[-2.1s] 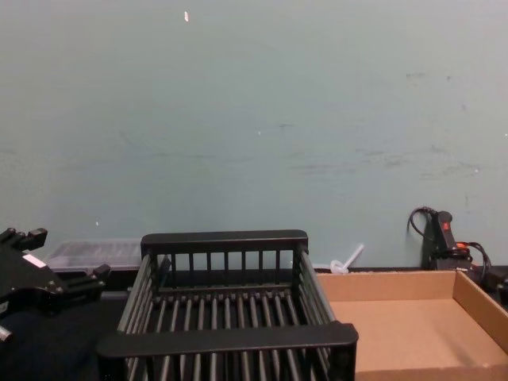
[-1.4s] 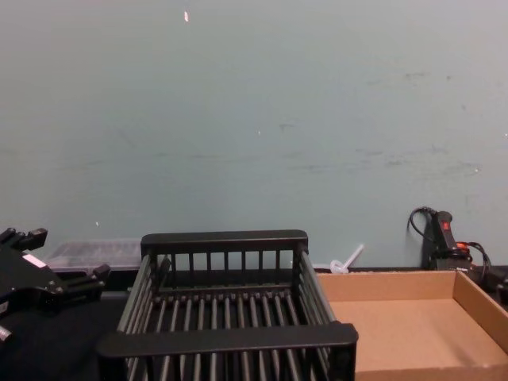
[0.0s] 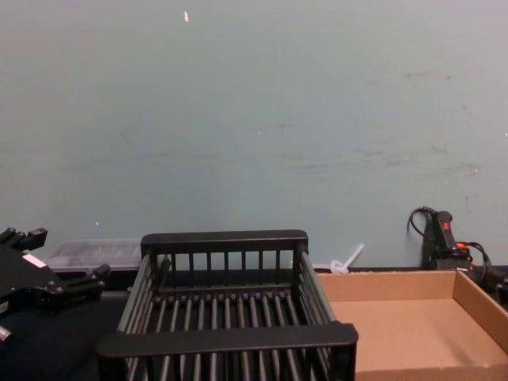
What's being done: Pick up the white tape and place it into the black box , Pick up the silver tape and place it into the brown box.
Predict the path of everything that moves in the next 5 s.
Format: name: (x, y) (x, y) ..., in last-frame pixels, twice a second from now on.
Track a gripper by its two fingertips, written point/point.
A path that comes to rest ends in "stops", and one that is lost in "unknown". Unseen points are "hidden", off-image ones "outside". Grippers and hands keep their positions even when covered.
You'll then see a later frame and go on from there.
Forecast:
robot's right gripper: (492, 268)/outside (483, 268)/outside (469, 268)/outside (458, 315)/outside outside outside outside outside outside outside outside

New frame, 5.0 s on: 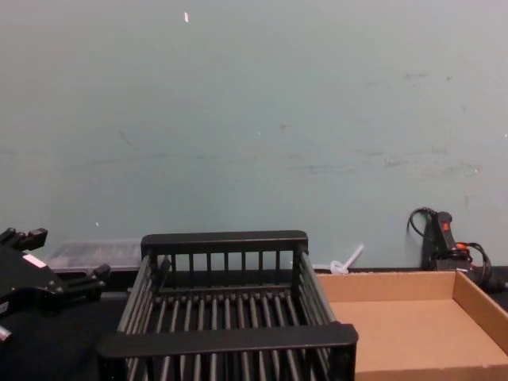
silver tape roll: hidden hidden hidden (479, 334) (457, 275) (421, 245) (414, 266) (407, 288) (408, 320) stops
robot's right gripper: outside outside outside (493, 292)/(500, 287) (465, 229)/(472, 226) (431, 217)/(438, 214) (418, 244)/(424, 242) (412, 255)/(419, 253) (404, 257)/(424, 250) (393, 260)/(434, 246) (392, 260)/(437, 246)

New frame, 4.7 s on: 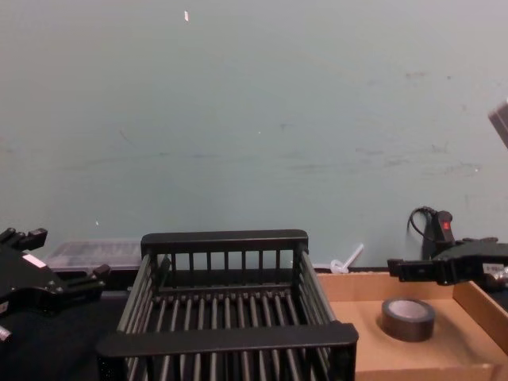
robot's right gripper: (392, 260)/(437, 246) (394, 254)/(438, 239) (403, 256)/(445, 235) (415, 330)/(449, 289) outside/(419, 366) outside/(358, 376) outside/(307, 377) outside outside outside outside

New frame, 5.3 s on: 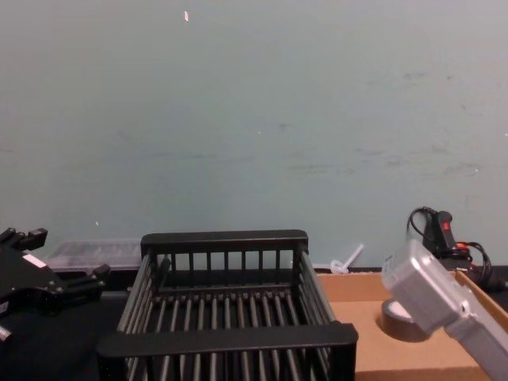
white tape roll: hidden hidden hidden hidden hidden hidden hidden hidden (263, 246) (256, 258) (250, 271)
robot's right gripper: outside outside outside outside outside outside (288, 289)/(291, 283) (280, 218)/(284, 214) (278, 211)/(282, 208) (269, 236)/(274, 233) (265, 243)/(270, 241)

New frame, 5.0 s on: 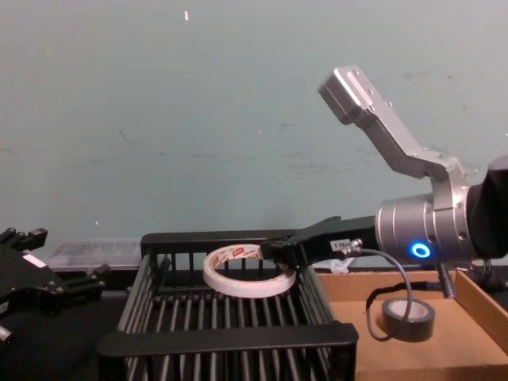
white tape roll: (250, 271) (260, 344) stops
robot's right gripper: (265, 243)/(270, 241) (256, 246)/(274, 237) (245, 251)/(283, 233) (243, 252)/(286, 232) (257, 240)/(301, 222) (322, 219)/(369, 203) (392, 238)/(443, 223) (410, 273)/(462, 259) stops

